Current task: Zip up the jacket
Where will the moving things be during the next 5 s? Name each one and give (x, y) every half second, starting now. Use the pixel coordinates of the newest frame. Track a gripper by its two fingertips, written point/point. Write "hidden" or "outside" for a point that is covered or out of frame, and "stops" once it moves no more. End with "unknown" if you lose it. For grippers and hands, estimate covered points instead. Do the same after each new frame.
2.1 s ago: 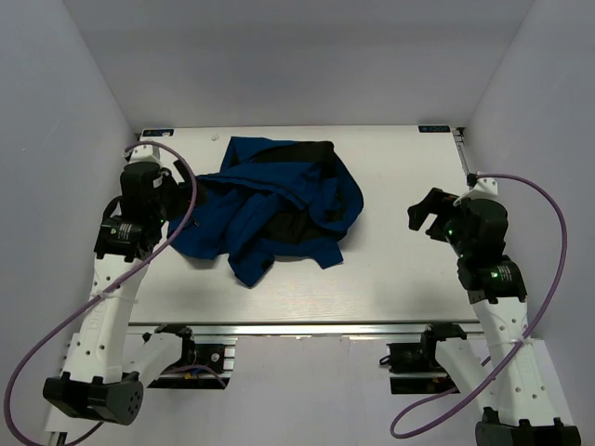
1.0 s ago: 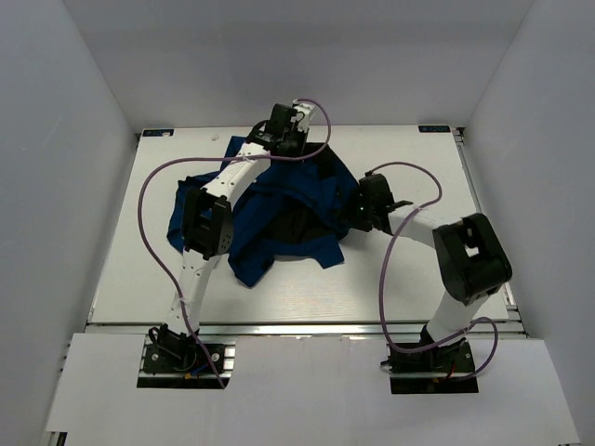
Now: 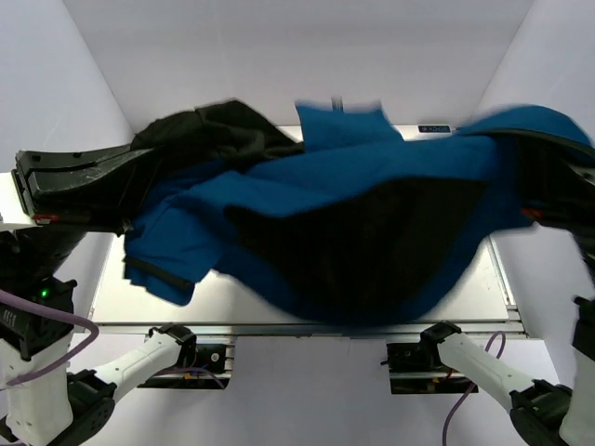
blue hooded jacket: (339, 209) (330, 233) (305, 222) (304, 221) (304, 221) (304, 221) (303, 222) (298, 228) (290, 237) (288, 246) (299, 252)
robot's left gripper: (164, 133)/(164, 133) (252, 73)/(252, 73) (227, 139)/(250, 127) (201, 186)/(228, 173) (223, 199)/(249, 187) (247, 166)/(272, 158) (261, 170)/(261, 170) (242, 115)/(242, 115) (173, 84)/(174, 85) (330, 262)/(348, 271) (329, 220)/(356, 234)
robot's right gripper: (518, 113)/(518, 113) (412, 61)/(412, 61) (341, 128)/(364, 130) (328, 160)/(357, 160) (363, 199)/(392, 203) (344, 143)/(369, 148) (347, 146)/(347, 146) (310, 102)/(310, 102) (274, 49)/(274, 49) (385, 180)/(382, 195) (418, 119)/(441, 133)

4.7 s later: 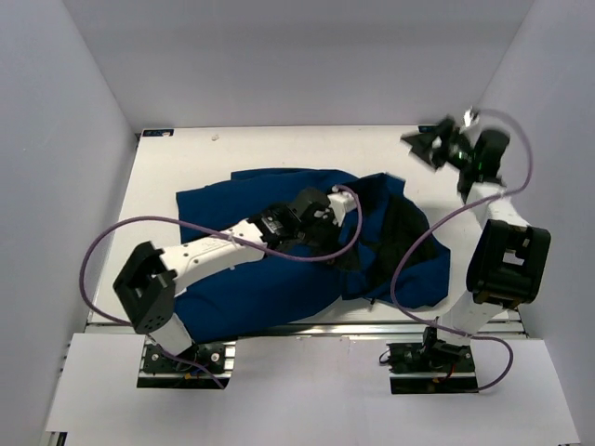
blue hooded jacket: (299, 252) (299, 252) (299, 252) (294, 245) (296, 237) (299, 233) (299, 233) (299, 233) (299, 233) (300, 232) (318, 214)
robot's left gripper: (337, 253)/(360, 266) (298, 201)/(327, 208) (252, 192)/(279, 188) (243, 217)/(269, 211) (259, 245)/(287, 238) (252, 214)/(282, 206) (244, 253)/(273, 247) (247, 255)/(276, 249) (230, 252)/(260, 243) (222, 251)/(252, 241) (251, 261)/(278, 254)
robot's right gripper: (402, 136)/(411, 148) (393, 175)/(422, 184) (373, 265)/(403, 267) (371, 240)/(398, 246) (354, 149)/(376, 154) (377, 148)/(404, 153) (358, 216)/(378, 226) (315, 107)/(338, 108) (307, 193)/(333, 188) (305, 275)/(332, 270) (347, 235)/(374, 238)

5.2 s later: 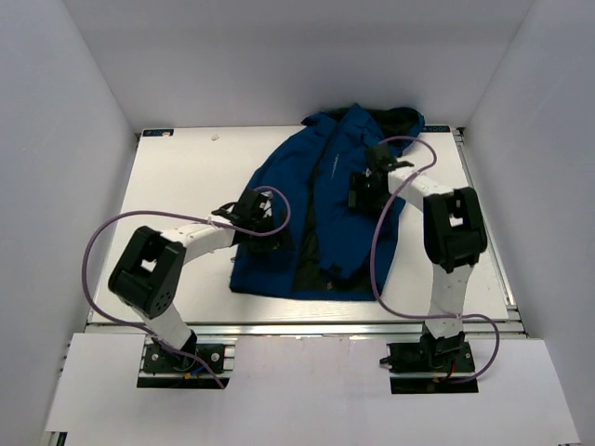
blue hooded jacket: (325, 206) (332, 200) (332, 200) (332, 200) (336, 200) (343, 202) (346, 202) (347, 203) (353, 211) (356, 217) (355, 217)
robot's left gripper: (269, 254)/(295, 249) (284, 263)/(309, 261) (255, 250)/(284, 245) (242, 259)/(272, 251) (242, 258)/(272, 251) (246, 259)/(276, 253) (243, 259)/(273, 253) (241, 260)/(271, 253) (259, 262)/(287, 258) (284, 274)/(309, 274) (309, 284)/(333, 289)
robot's right gripper: (353, 208)/(379, 211) (377, 173)/(404, 174) (347, 236)/(375, 237) (357, 232)/(357, 232) (448, 214)/(458, 221) (391, 223)/(424, 225) (330, 263)/(356, 251) (338, 259)/(338, 259) (337, 292)/(337, 292) (341, 300)/(341, 300) (347, 297)/(347, 297)

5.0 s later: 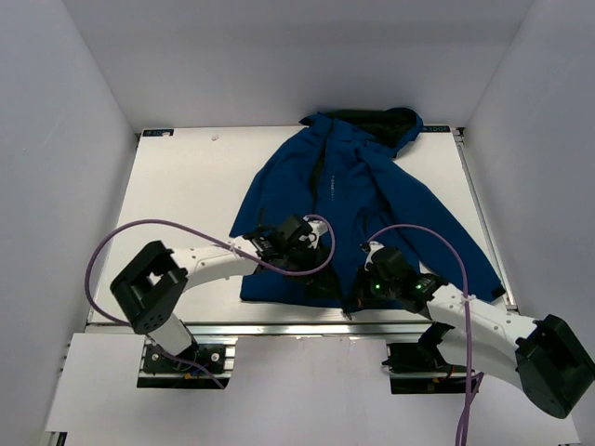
robot's left gripper: (308, 283)/(332, 288) (328, 284)/(347, 287) (331, 287)/(345, 289) (334, 295)/(344, 296) (339, 296)/(345, 296) (347, 296)/(347, 296) (348, 294)/(348, 294) (349, 295)/(349, 295) (347, 296)/(347, 296) stops

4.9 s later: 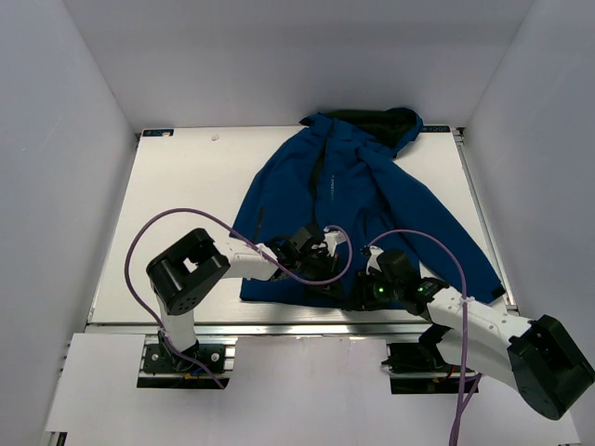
robot's left gripper: (344, 297)/(344, 297) (345, 295)/(345, 295) (344, 293)/(347, 294) (331, 297)/(341, 300) (278, 286)/(308, 290) (274, 288)/(304, 292) (282, 287)/(303, 290) (277, 288)/(297, 291) (272, 289)/(295, 292) (278, 293)/(283, 294) (284, 287)/(284, 287)
robot's right gripper: (343, 305)/(350, 305) (345, 302)/(345, 302) (349, 287)/(349, 287) (350, 274)/(350, 274) (357, 282)/(357, 282) (359, 285)/(359, 285) (361, 288)/(361, 288) (367, 291)/(367, 291) stops

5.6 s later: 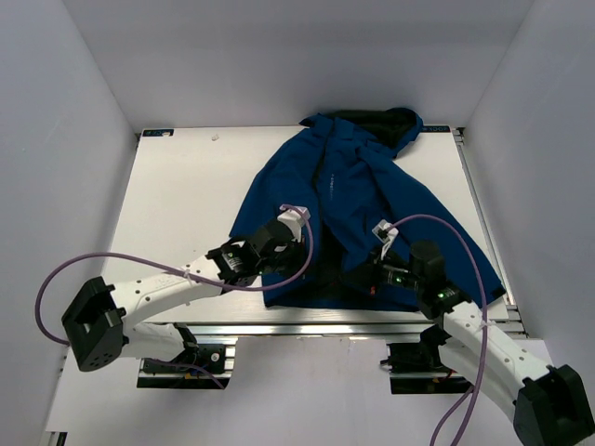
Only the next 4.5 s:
robot's left gripper: (314, 267)/(314, 267) (329, 259)/(329, 259) stops

